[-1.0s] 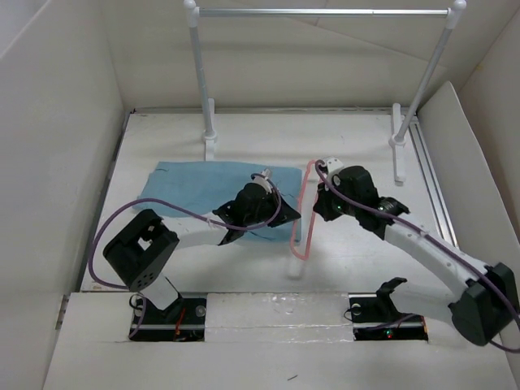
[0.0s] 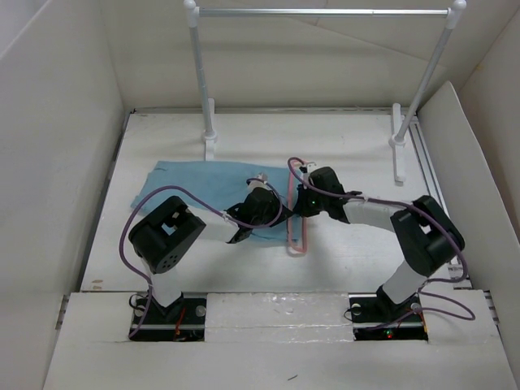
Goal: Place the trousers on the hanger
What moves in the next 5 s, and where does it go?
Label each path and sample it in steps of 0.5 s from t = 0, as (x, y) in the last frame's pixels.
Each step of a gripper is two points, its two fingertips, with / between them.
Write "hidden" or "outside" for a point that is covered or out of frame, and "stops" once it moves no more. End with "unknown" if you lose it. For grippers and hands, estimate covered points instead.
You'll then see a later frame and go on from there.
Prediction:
light blue trousers: (219, 199) (235, 201) (254, 204) (268, 202) (278, 198) (274, 192) (271, 163) (308, 150) (350, 139) (374, 120) (408, 105)
pink hanger: (297, 206) (281, 202) (263, 199) (266, 184) (275, 167) (272, 161) (276, 135) (315, 122) (345, 85) (376, 63) (412, 48)
robot's left gripper: (290, 213)/(291, 212) (258, 202)/(260, 201) (254, 202)/(256, 201) (266, 181)/(268, 181) (273, 170)/(276, 170) (263, 167)/(266, 167) (270, 139)/(277, 138) (271, 114)/(283, 113) (265, 167)/(280, 165) (260, 172)/(275, 170) (261, 173)/(275, 172)
robot's right gripper: (295, 210)/(295, 210) (334, 192)/(334, 192) (339, 207)/(339, 207) (288, 197)/(302, 187) (257, 199)/(271, 191) (252, 205)/(253, 204) (261, 179)/(262, 178) (305, 143)/(307, 143) (359, 87)/(360, 87) (394, 69)/(395, 69) (441, 52)/(441, 52)

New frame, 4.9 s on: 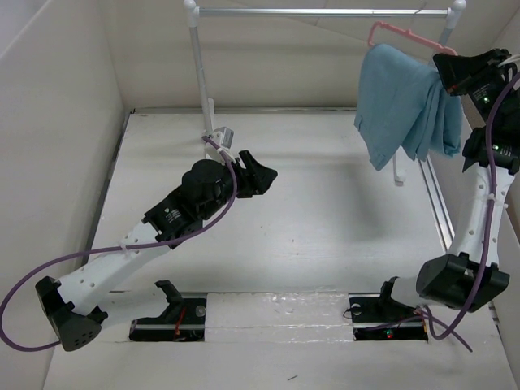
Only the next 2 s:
light blue trousers: (408, 105) (410, 106) (411, 110) (391, 76) (401, 99)
pink hanger: (410, 47) (420, 52) (424, 66) (417, 53) (422, 67)
robot's left gripper: (261, 173)/(276, 172) (260, 175)/(275, 173) (261, 176)/(277, 175) (257, 170)/(278, 168) (229, 176)/(248, 171)
robot's right gripper: (439, 52)/(439, 52) (447, 52)/(448, 53) (445, 64)/(451, 65) (446, 65)/(471, 69) (344, 174)/(365, 159)

